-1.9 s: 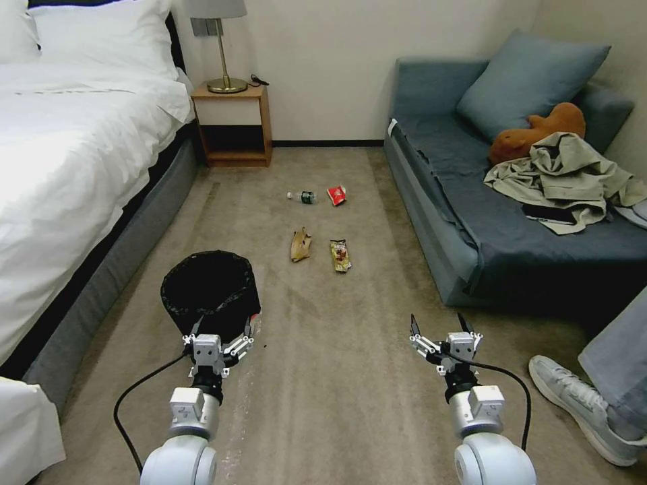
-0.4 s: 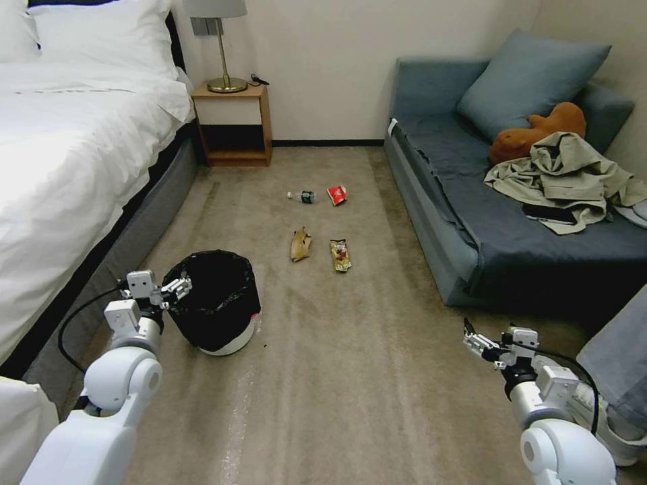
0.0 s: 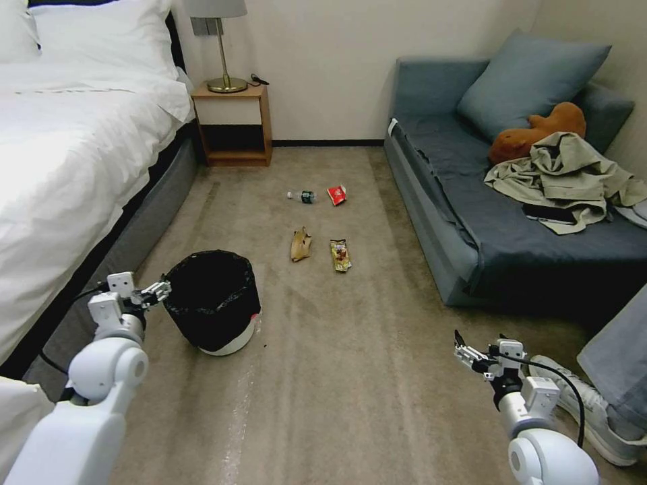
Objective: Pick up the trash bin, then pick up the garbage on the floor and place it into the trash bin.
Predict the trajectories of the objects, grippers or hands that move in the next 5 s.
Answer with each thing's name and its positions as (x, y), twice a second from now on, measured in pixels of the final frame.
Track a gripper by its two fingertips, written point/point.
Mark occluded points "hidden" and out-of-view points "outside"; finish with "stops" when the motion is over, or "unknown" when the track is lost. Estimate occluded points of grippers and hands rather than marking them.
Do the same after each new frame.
trash bin with black liner: (212, 301) (212, 301) (212, 301) (212, 301) (212, 301) (208, 301) (202, 302) (172, 304) (145, 307) stops
robot's left gripper: (118, 286)/(163, 277) (125, 298)/(164, 285) (153, 300)/(181, 289) (160, 306)/(187, 295) (164, 304)/(193, 293) (172, 309)/(184, 305) (160, 305)/(162, 305) (126, 299)/(128, 299) (80, 294)/(82, 294) (83, 301)/(84, 301) (91, 301)/(92, 301)
robot's right gripper: (503, 339)/(457, 334) (501, 343)/(455, 340) (506, 353)/(459, 351) (508, 354)/(460, 352) (505, 350)/(457, 349) (503, 353)/(455, 352) (496, 354)/(449, 353) (487, 353)/(442, 350) (485, 357)/(440, 354) (482, 357)/(436, 355) (479, 357)/(434, 356)

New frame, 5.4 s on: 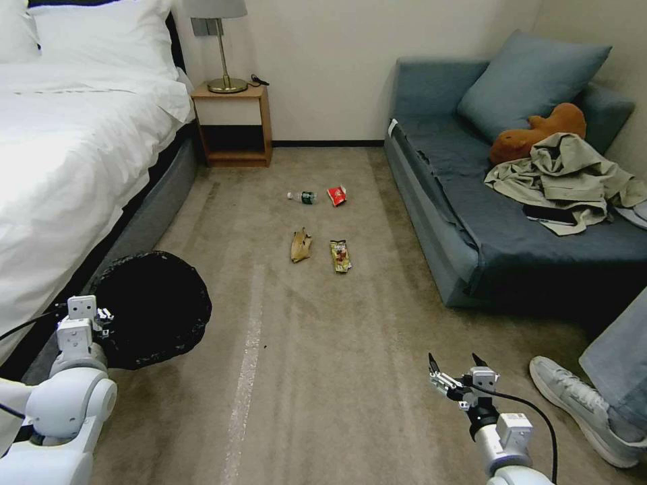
trash bin with black liner: (150, 309) (152, 309) (154, 309) (156, 309) (159, 306) (159, 307) (158, 312) (163, 316) (166, 320) (167, 325) (169, 330)
gold snack wrapper: (341, 256) (341, 265) (342, 275) (344, 289) (345, 302) (347, 318) (348, 336) (349, 356) (350, 373) (351, 388) (352, 402)
brown paper bag: (300, 246) (300, 254) (299, 263) (299, 276) (298, 289) (298, 305) (297, 320) (295, 340) (293, 356) (292, 369) (291, 382)
robot's left gripper: (92, 302)/(94, 302) (95, 300)/(96, 300) (98, 302)/(99, 301) (98, 303)/(99, 303) (103, 297)/(105, 296) (103, 300)/(104, 300) (103, 306)/(104, 306) (110, 308)/(112, 308) (112, 310)/(113, 310) (114, 315)/(115, 315) (116, 325)/(117, 325)
robot's right gripper: (475, 358)/(431, 358) (473, 359)/(429, 359) (470, 359)/(427, 359) (466, 360)/(423, 362) (465, 354)/(422, 358) (444, 348)/(404, 354) (429, 343)/(392, 353) (428, 346)/(391, 357) (420, 357)/(384, 369) (407, 352)/(373, 367) (386, 339)/(357, 357)

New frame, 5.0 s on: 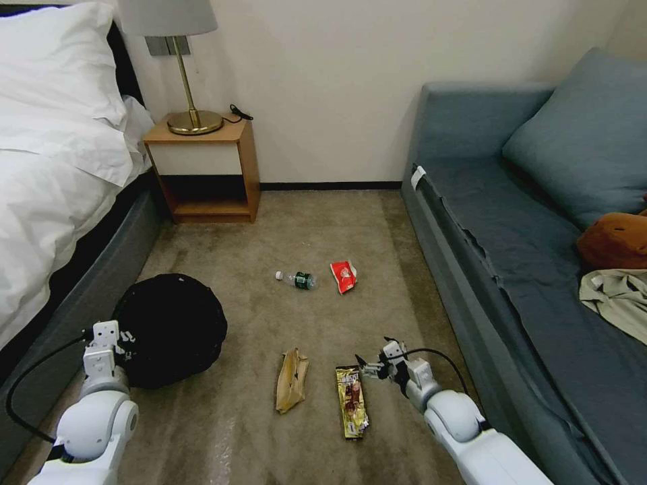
trash bin with black liner: (169, 330) (171, 336) (163, 342) (160, 348) (162, 350) (162, 350) (162, 348) (170, 347) (184, 348) (197, 350) (198, 350)
gold snack wrapper: (352, 402) (352, 402) (352, 402) (353, 403) (354, 403) (357, 400) (361, 397) (351, 368) (300, 329) (233, 307) (201, 333)
robot's left gripper: (116, 325)/(117, 325) (113, 331)/(114, 331) (108, 341)/(109, 341) (104, 344)/(106, 344) (107, 346)/(109, 345) (109, 345)/(110, 345) (108, 343)/(109, 343) (116, 341)/(117, 341) (138, 342)/(139, 342) (148, 343)/(149, 343) (156, 344)/(157, 344)
robot's right gripper: (386, 339)/(357, 357) (381, 341)/(357, 363) (361, 357)/(338, 382) (359, 370)/(337, 395) (359, 374)/(340, 396) (354, 384)/(346, 393) (354, 388)/(354, 388) (349, 361)/(349, 361) (304, 298)/(304, 299) (214, 299)/(214, 299) (186, 324)/(186, 324)

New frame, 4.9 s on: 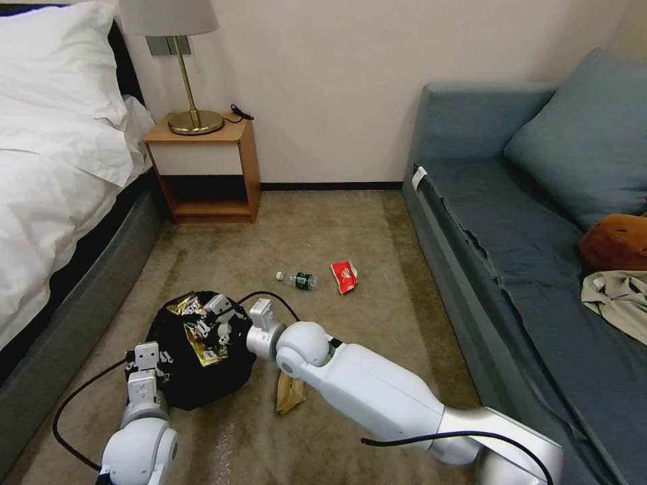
trash bin with black liner: (198, 350) (200, 350) (201, 350) (173, 344) (168, 338) (171, 337) (173, 337) (170, 341) (168, 345) (170, 350) (180, 357)
gold snack wrapper: (198, 330) (211, 342) (224, 354) (198, 349) (195, 344) (198, 342) (201, 341) (198, 345) (196, 349) (197, 353) (206, 360)
brown paper bag: (291, 382) (291, 382) (291, 382) (291, 382) (291, 382) (291, 382) (291, 382) (290, 384) (295, 363) (299, 334) (281, 303)
robot's left gripper: (155, 344)/(156, 343) (155, 344)/(156, 344) (154, 343)/(155, 343) (121, 340)/(122, 340) (113, 340)/(114, 340) (115, 335)/(116, 335) (115, 334)/(117, 333) (113, 341)/(114, 341) (112, 344)/(113, 344) (111, 349)/(112, 348) (123, 357)/(124, 357)
robot's right gripper: (184, 321)/(184, 321) (203, 328)/(202, 330) (216, 319)/(199, 335) (269, 305)/(240, 330) (302, 349)/(275, 370) (305, 380)/(279, 400) (311, 377)/(284, 395) (302, 386)/(289, 395) (298, 382)/(298, 382) (313, 335)/(313, 335) (296, 307)/(296, 307)

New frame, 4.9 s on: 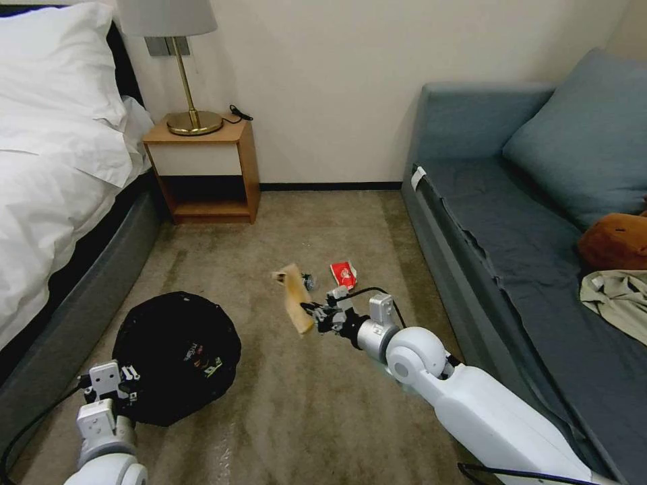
trash bin with black liner: (177, 358) (192, 357) (194, 360) (198, 364) (187, 364) (179, 355) (174, 350) (173, 349) (176, 352) (176, 352) (170, 353)
gold snack wrapper: (203, 361) (217, 359) (217, 362) (219, 367) (208, 371) (201, 363) (195, 359) (194, 358) (196, 361) (196, 362) (190, 363)
brown paper bag: (296, 298) (219, 320) (201, 341) (207, 368) (193, 384) (185, 375) (182, 369) (181, 368) (183, 371) (183, 372) (177, 373)
robot's left gripper: (119, 356)/(121, 355) (138, 354)/(139, 353) (142, 358)/(143, 358) (146, 361)/(147, 361) (131, 364)/(133, 364) (125, 355)/(126, 355) (116, 350)/(118, 350) stops
robot's right gripper: (305, 306)/(305, 306) (232, 326)/(232, 326) (212, 345)/(212, 345) (223, 347)/(210, 355) (267, 314)/(234, 328) (350, 301)/(317, 307) (346, 314)/(315, 316) (346, 319)/(315, 322) (347, 319)/(317, 323) stops

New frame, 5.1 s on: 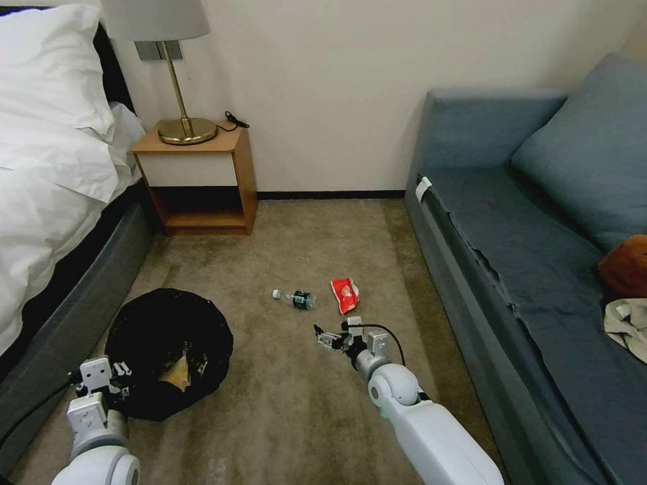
trash bin with black liner: (169, 354) (168, 355) (168, 357) (168, 358) (169, 360) (168, 360) (165, 359) (160, 355) (157, 348) stops
gold snack wrapper: (189, 364) (189, 365) (189, 366) (190, 367) (191, 369) (190, 369) (186, 366) (182, 362) (180, 356) stops
brown paper bag: (176, 374) (176, 375) (176, 376) (176, 377) (178, 379) (177, 379) (173, 377) (169, 372) (166, 365) stops
robot's left gripper: (114, 353)/(116, 353) (115, 354)/(117, 354) (114, 357)/(115, 356) (111, 358)/(112, 357) (113, 360)/(114, 360) (113, 361)/(114, 360) (109, 358)/(110, 358) (103, 355)/(104, 355) (96, 345)/(97, 345) stops
robot's right gripper: (346, 323)/(316, 327) (346, 326)/(316, 330) (345, 327)/(315, 332) (345, 328)/(315, 333) (346, 331)/(316, 336) (342, 333)/(312, 338) (339, 336)/(309, 344) (324, 337)/(295, 349) (303, 349)/(277, 368) (283, 377)/(258, 403) (288, 372)/(266, 400)

